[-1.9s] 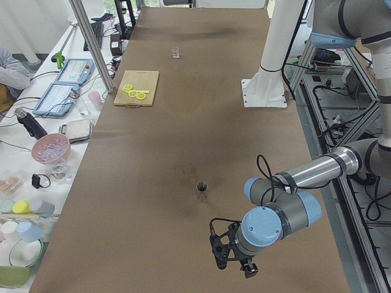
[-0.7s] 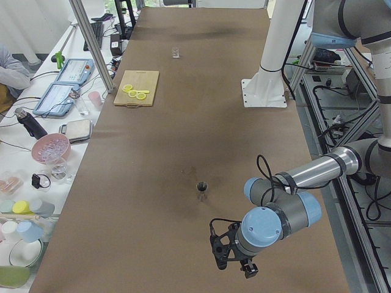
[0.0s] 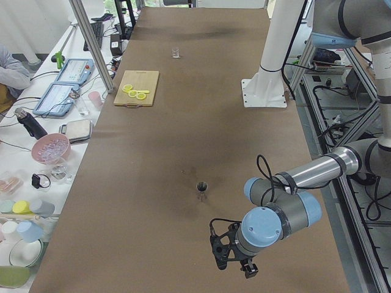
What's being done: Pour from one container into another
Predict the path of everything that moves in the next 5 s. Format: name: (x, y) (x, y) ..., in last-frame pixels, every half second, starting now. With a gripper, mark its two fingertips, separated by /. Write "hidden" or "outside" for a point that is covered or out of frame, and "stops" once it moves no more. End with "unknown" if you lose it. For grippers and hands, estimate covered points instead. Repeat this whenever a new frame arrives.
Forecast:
robot's left gripper: (243, 268)/(233, 241) (243, 268)/(233, 241) (243, 268)/(233, 241) (243, 268)/(234, 241) (243, 268)/(233, 241) (243, 268)/(233, 241) (243, 268)/(234, 241) (243, 268)/(234, 241) (243, 268)/(234, 240) (239, 266)/(230, 239) (230, 282)/(227, 253)
robot's right gripper: (191, 9)/(191, 4) (191, 9)/(191, 4) (191, 9)/(191, 4) (191, 9)/(191, 4) (191, 9)/(191, 4) (188, 9)/(188, 4) (186, 12)/(185, 7) (183, 20)/(180, 15) (183, 27)/(176, 24) (184, 30)/(177, 27) (185, 29)/(177, 27)

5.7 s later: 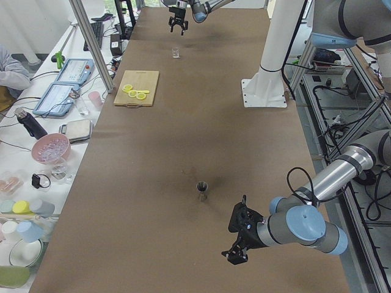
robot's left gripper: (224, 257)/(231, 232) (221, 240)/(231, 218) (208, 238)/(215, 214) (195, 213)/(200, 191) (191, 195)/(197, 175) (193, 195)/(199, 176) (196, 191)/(204, 172) (198, 196)/(205, 178) (196, 198)/(203, 180) (196, 195)/(203, 177) (199, 193)/(205, 177)
robot's right gripper: (183, 36)/(173, 33) (179, 41)/(169, 38) (182, 46)/(171, 43) (182, 49)/(171, 47) (181, 52)/(171, 50) (183, 55)/(172, 53) (181, 55)/(171, 52) (181, 55)/(172, 53) stops

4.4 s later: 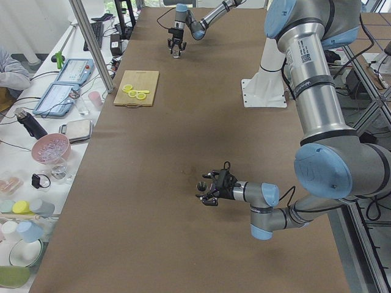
steel jigger: (202, 191) (202, 191) (202, 191) (202, 191) (202, 191) (202, 191) (202, 191) (202, 189) (202, 186) (200, 171) (195, 141)
small clear glass cup: (176, 53) (176, 53) (176, 53) (175, 51) (173, 48) (171, 44) (168, 41) (167, 40) (167, 40) (167, 39) (166, 36)
robot's left gripper: (196, 195)/(203, 177) (199, 193)/(205, 176) (201, 194)/(206, 178) (202, 197)/(206, 181) (203, 199)/(206, 182) (203, 199)/(206, 183) (200, 200)/(202, 186) (198, 199)/(200, 188) (198, 194)/(199, 190) (199, 177)/(200, 174) (199, 146)/(200, 143)
robot's right gripper: (179, 57)/(172, 55) (179, 57)/(172, 55) (179, 57)/(172, 55) (178, 57)/(173, 55) (176, 54)/(171, 52) (174, 48)/(168, 47) (170, 45)/(165, 43) (170, 44)/(165, 43) (170, 44)/(165, 43) (170, 44)/(164, 42) (169, 41)/(163, 39)

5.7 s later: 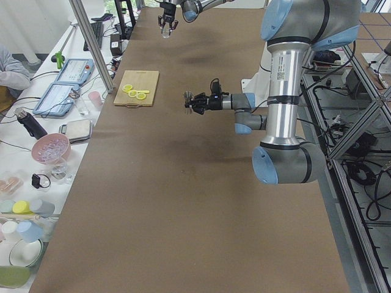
steel jigger: (188, 102) (176, 87) (163, 71) (157, 63) stops
small clear glass cup: (166, 33) (169, 33) (171, 33) (172, 34) (171, 35) (166, 35) (162, 36) (158, 38) stops
robot's left gripper: (182, 103)/(183, 101) (161, 80)/(162, 78) (154, 69)/(155, 67) (155, 66)/(156, 65) (155, 65)/(156, 64) (155, 65)/(156, 63) (155, 65)/(156, 64) (155, 66)/(157, 64) (156, 67)/(157, 65) (156, 67)/(157, 65) (156, 63)/(157, 61)
robot's right gripper: (169, 37)/(163, 35) (171, 34)/(164, 32) (174, 35)/(167, 34) (177, 38)/(170, 37) (175, 39)/(167, 38) (170, 39)/(162, 39) (166, 39)/(158, 39) (162, 42)/(154, 41) stops

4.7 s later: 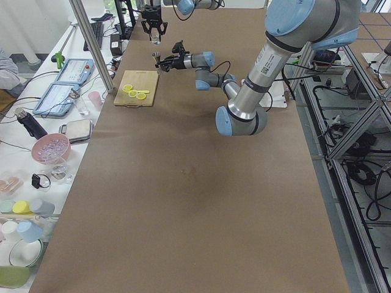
steel jigger: (158, 62) (158, 60) (159, 57) (159, 54) (161, 54) stops
small clear glass cup: (156, 38) (159, 37) (162, 36) (165, 35) (164, 35) (162, 35) (161, 35) stops
robot's left gripper: (156, 66)/(157, 65) (156, 60)/(157, 58) (157, 58)/(158, 56) (157, 58)/(159, 56) (160, 57)/(161, 56) stops
robot's right gripper: (160, 43)/(152, 42) (163, 43)/(155, 42) (167, 41)/(159, 40) (169, 39)/(162, 38) (170, 41)/(162, 40) (166, 39)/(158, 39) stops

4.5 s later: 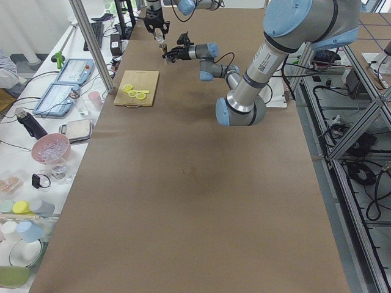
steel jigger: (164, 54) (164, 54) (164, 54) (164, 54) (164, 54) (164, 54) (164, 54) (164, 54) (162, 56) (153, 66) (144, 87)
small clear glass cup: (159, 37) (160, 37) (160, 37) (161, 38) (161, 39) (162, 41) (161, 39) (159, 37) (157, 32) (158, 26) (166, 28)
robot's left gripper: (163, 57)/(164, 55) (163, 57)/(164, 55) (163, 58)/(164, 56) (163, 58)/(164, 56) (163, 58)/(164, 56) (163, 58)/(164, 56) (163, 58)/(164, 56) (163, 58)/(164, 56) (162, 58)/(163, 56) (152, 66)/(153, 64) (135, 85)/(136, 83)
robot's right gripper: (164, 41)/(156, 41) (163, 40)/(156, 40) (165, 39)/(157, 39) (168, 41)/(160, 41) (167, 42)/(160, 42) (167, 42)/(159, 43) (167, 42)/(159, 43) (165, 40)/(158, 41) (162, 36)/(154, 37) (163, 29)/(155, 30) (170, 30)/(163, 29)

